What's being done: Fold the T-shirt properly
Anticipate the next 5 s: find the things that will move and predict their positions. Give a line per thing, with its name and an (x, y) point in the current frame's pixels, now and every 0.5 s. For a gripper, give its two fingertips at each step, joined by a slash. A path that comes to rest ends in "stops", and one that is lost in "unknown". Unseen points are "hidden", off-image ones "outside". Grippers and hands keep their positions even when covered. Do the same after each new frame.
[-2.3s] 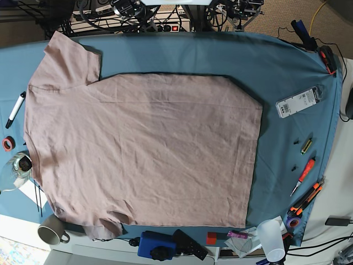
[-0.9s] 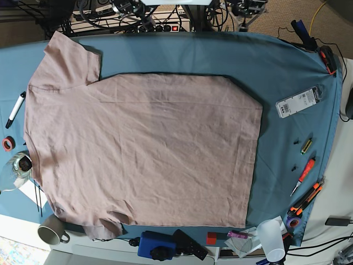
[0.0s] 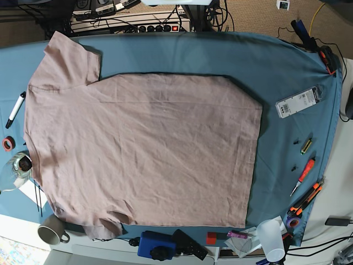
robot's left gripper: outside (276, 24)/(276, 24) (278, 59)/(278, 59) (283, 64)/(273, 62) (283, 64)/(273, 62) (282, 63)/(273, 62) (282, 64)/(273, 62) (273, 90)/(256, 92) (242, 90)/(228, 93) (246, 99)/(233, 102) (241, 99)/(240, 99)
robot's right gripper: outside (81, 2)/(80, 2) (53, 42)/(52, 42) (62, 40)/(49, 40) (30, 55)/(19, 53) (53, 48)/(45, 46) (68, 55)/(61, 53) (69, 54)/(61, 52) (69, 54)/(62, 52) (69, 54)/(62, 52) (65, 57)/(64, 57)

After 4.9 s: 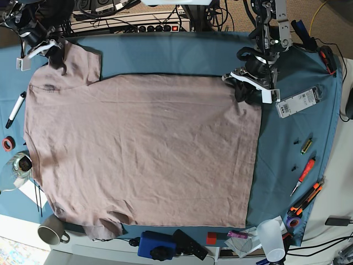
dusty pink T-shirt: (138, 147) (145, 132) (152, 116) (155, 114) (155, 122) (154, 133) (153, 140) (153, 145) (153, 147) stops
robot's left gripper: (241, 100)/(241, 100) (254, 84)/(253, 84) (276, 59)/(275, 59) (277, 56)/(276, 56) (279, 74)/(279, 74) (277, 89)/(276, 89) (267, 118)/(267, 118) (269, 139)/(268, 139) (269, 143)/(269, 143) (267, 148)/(266, 148) (275, 151)/(261, 152)
robot's right gripper: (65, 57)/(65, 57) (53, 55)/(53, 55) (55, 24)/(54, 24) (49, 35)/(48, 35) (46, 54)/(45, 54) (53, 79)/(53, 79) (58, 100)/(57, 100) (51, 124)/(50, 124) (55, 150)/(54, 150) (54, 151)/(53, 150) (60, 157)/(52, 156)

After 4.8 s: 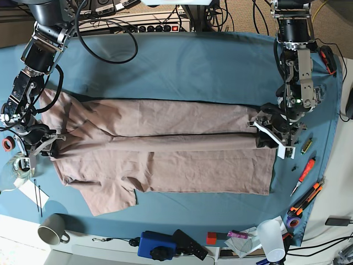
dusty pink T-shirt: (153, 148) (153, 148) (153, 148) (153, 148) (153, 148) (153, 148) (153, 148) (153, 148) (153, 146) (154, 140) (154, 122)
clear plastic package with white label: (301, 100) (301, 100) (301, 100) (301, 100) (301, 100) (301, 100) (301, 99) (301, 99) (302, 98) hidden (310, 96)
robot's left gripper: (270, 148)/(258, 148) (276, 156)/(261, 155) (276, 131)/(260, 129) (274, 109)/(256, 105) (274, 108)/(255, 104) (278, 123)/(260, 120) (277, 132)/(262, 131) (274, 128)/(265, 128) (266, 120)/(265, 120) (283, 114)/(282, 114) (281, 99)/(280, 98)
robot's right gripper: (59, 150)/(52, 150) (53, 169)/(46, 167) (27, 153)/(21, 149) (37, 118)/(31, 115) (56, 107)/(50, 104) (62, 107)/(56, 104) (61, 106)/(55, 103) (61, 105)/(58, 103) (59, 105)/(58, 105) (51, 100)/(50, 100) (41, 76)/(40, 76)

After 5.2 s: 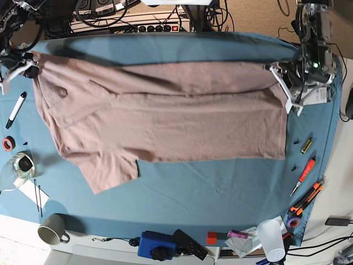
dusty pink T-shirt: (154, 115) (153, 100) (153, 99) (153, 99) (153, 99) (153, 99) (153, 99) (154, 98) (155, 96) stops
robot's left gripper: (283, 87)/(281, 87) (287, 77)/(286, 77) (295, 81)/(283, 78) (307, 104)/(293, 101) (295, 102)/(282, 99) stops
robot's right gripper: (39, 71)/(37, 71) (33, 60)/(32, 60) (29, 73)/(24, 72) (14, 110)/(6, 109) (46, 160)/(38, 159) (79, 151)/(70, 152) (78, 146)/(78, 146) (73, 137)/(73, 137) (78, 109)/(78, 109) (58, 149)/(51, 151) (70, 133)/(63, 133)

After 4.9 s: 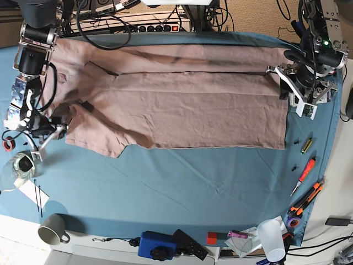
dusty pink T-shirt: (156, 96) (157, 96) (157, 96) (157, 96) (157, 96) (157, 96) (157, 96) (157, 96) (154, 91) (157, 79) (156, 77)
robot's left gripper: (294, 103)/(280, 100) (295, 108)/(281, 105) (301, 142)/(287, 141) (281, 141)/(267, 140) (286, 145)/(273, 144) (282, 143)/(270, 142) (274, 141)/(274, 141) (282, 146)/(281, 146) (280, 117)/(279, 117) (282, 110)/(281, 110) (281, 107)/(281, 106)
robot's right gripper: (65, 130)/(58, 130) (86, 134)/(85, 134) (83, 133)/(82, 133) (83, 133)/(82, 133) (83, 133)/(82, 133) (83, 133)/(82, 133) (85, 143)/(84, 143) (87, 150)/(86, 150) (77, 127)/(76, 128) (54, 109)/(53, 109) (45, 95)/(44, 95)

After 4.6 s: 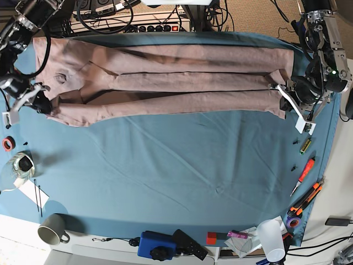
dusty pink T-shirt: (157, 79) (156, 77) (155, 75) (152, 74) (152, 73) (152, 74) (147, 75) (137, 75) (127, 75) (123, 75) (119, 75)
robot's left gripper: (282, 110)/(281, 110) (281, 103)/(281, 103) (284, 94)/(283, 94) (287, 87)/(286, 87) (294, 89)/(279, 85) (289, 81)/(275, 80) (272, 77)/(269, 77) (269, 94)/(266, 93) (223, 81)/(220, 79) (150, 81)/(148, 79) (138, 89)/(126, 75)
robot's right gripper: (52, 106)/(51, 106) (46, 93)/(45, 93) (41, 89)/(40, 89) (48, 70)/(47, 70) (53, 69)/(47, 69) stops

